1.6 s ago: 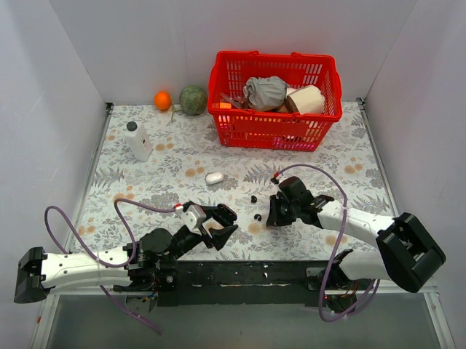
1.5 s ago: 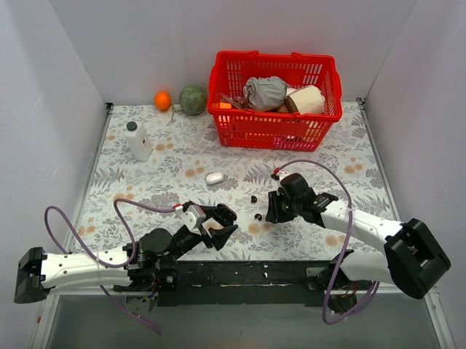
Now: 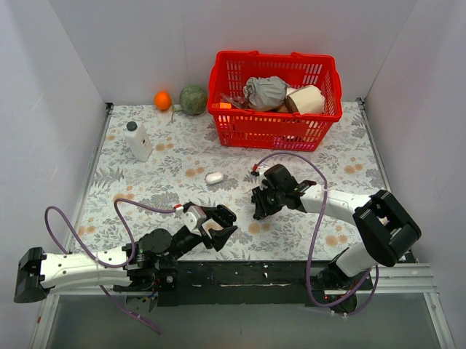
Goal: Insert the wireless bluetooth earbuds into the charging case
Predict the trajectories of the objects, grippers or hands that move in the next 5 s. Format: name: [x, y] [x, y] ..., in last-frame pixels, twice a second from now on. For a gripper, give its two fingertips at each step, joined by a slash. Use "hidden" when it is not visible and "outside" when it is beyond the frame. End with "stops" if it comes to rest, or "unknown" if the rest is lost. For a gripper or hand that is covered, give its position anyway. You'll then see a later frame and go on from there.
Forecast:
robot's right gripper: [256, 214]/[261, 211] [255, 212]/[256, 212] [257, 216]/[257, 216] [255, 219]/[259, 217] [255, 218]/[259, 216] [253, 222]/[258, 220] [254, 221]/[254, 221] [262, 217]/[262, 217] [266, 215]/[266, 215] [267, 213]/[272, 213] [258, 212]/[265, 209]

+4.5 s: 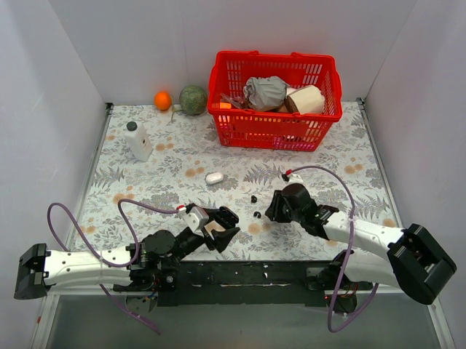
robot's right gripper: [266, 212]/[271, 212] [258, 212]/[265, 209] [257, 213]/[264, 210] [256, 214]/[262, 211] [257, 213]/[257, 213] [261, 216]/[261, 216] [263, 212]/[269, 213] [257, 210]/[266, 207] [258, 214]/[268, 209] [258, 215]/[267, 210] [255, 215]/[263, 210]

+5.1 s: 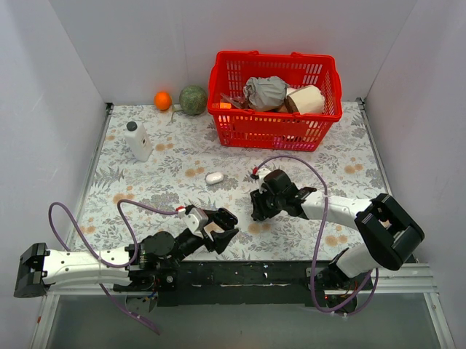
black charging case: [226, 218] [225, 219] [225, 222] [227, 233] [230, 224] [233, 214] stops
black earbud: [256, 216] [254, 215] [261, 204] [257, 207] [251, 212] [246, 216] [243, 217] [241, 216] [239, 213] [238, 212] hidden
robot's left gripper: [225, 212]/[238, 228] [224, 213]/[237, 228] [224, 216]/[236, 232] [229, 226]/[236, 248] [230, 212]/[242, 230] [232, 203]/[245, 222] [232, 203]/[245, 221] stops
robot's right gripper: [254, 215]/[261, 211] [254, 213]/[254, 213] [260, 201]/[260, 201] [259, 204]/[259, 204] [259, 208]/[259, 208] [247, 215]/[247, 215] [242, 218]/[242, 218] [239, 216]/[239, 216] [239, 213]/[239, 213] [238, 214]/[238, 214] [236, 216]/[239, 211]

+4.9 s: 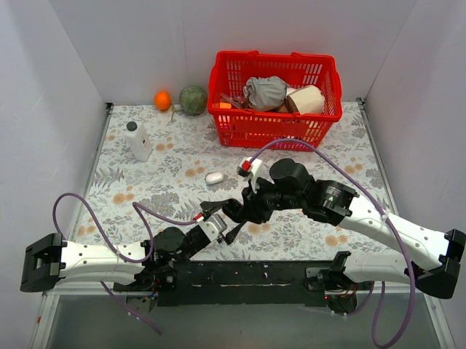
black charging case: [234, 210] [235, 210] [227, 215] [225, 220] [224, 222] [224, 222] [224, 221] [228, 220] [235, 220] stops
black earbud: hidden hidden [253, 198] [253, 198] [253, 199] [252, 199] [257, 193] [261, 196] [251, 217] [243, 216] hidden
robot's left gripper: [233, 200]/[247, 219] [234, 200]/[248, 218] [226, 203]/[239, 222] [225, 212]/[236, 231] [223, 213]/[235, 232] [223, 213]/[235, 232] [223, 213]/[235, 231] [227, 210]/[239, 230] [235, 209]/[246, 229] stops
robot's right gripper: [237, 216]/[239, 212] [240, 201]/[245, 193] [266, 198]/[273, 194] [259, 198]/[266, 195] [253, 196]/[260, 194] [252, 195]/[253, 195] [257, 182]/[257, 182] [262, 185]/[262, 185] [247, 211]/[247, 211] [240, 208]/[240, 208] [234, 210]/[234, 210]

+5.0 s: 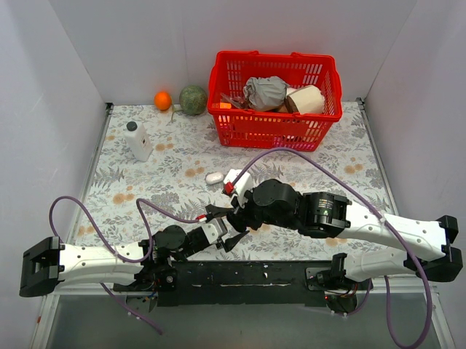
robot's right gripper: [234, 210]/[234, 210] [234, 209]/[234, 209] [234, 211]/[234, 211] [234, 213]/[234, 213] [235, 215]/[235, 215] [235, 216]/[235, 216] [232, 217]/[232, 217] [232, 218]/[233, 217] [231, 221]/[234, 215] [239, 210]/[244, 201] [244, 203]/[248, 199]

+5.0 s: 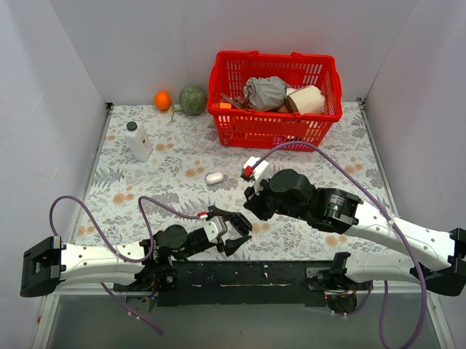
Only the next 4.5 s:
black charging case: [241, 223] [240, 223] [240, 225] [239, 224] [239, 223] [239, 221] [245, 207] [251, 188] [249, 184] [254, 187]
robot's left gripper: [242, 215]/[251, 234] [241, 213]/[251, 233] [241, 214]/[251, 233] [241, 213]/[251, 233] [240, 213]/[250, 232] [237, 210]/[250, 230] [224, 205]/[244, 226] [211, 206]/[231, 222] [212, 211]/[232, 223] [216, 214]/[235, 227]
robot's right gripper: [244, 204]/[247, 200] [242, 215]/[245, 211] [242, 216]/[246, 208] [234, 227]/[240, 216] [235, 223]/[237, 220] [236, 220]/[237, 218] [246, 200]/[249, 198] [249, 183]/[251, 184] [248, 184]/[250, 184] [255, 186]/[263, 186]

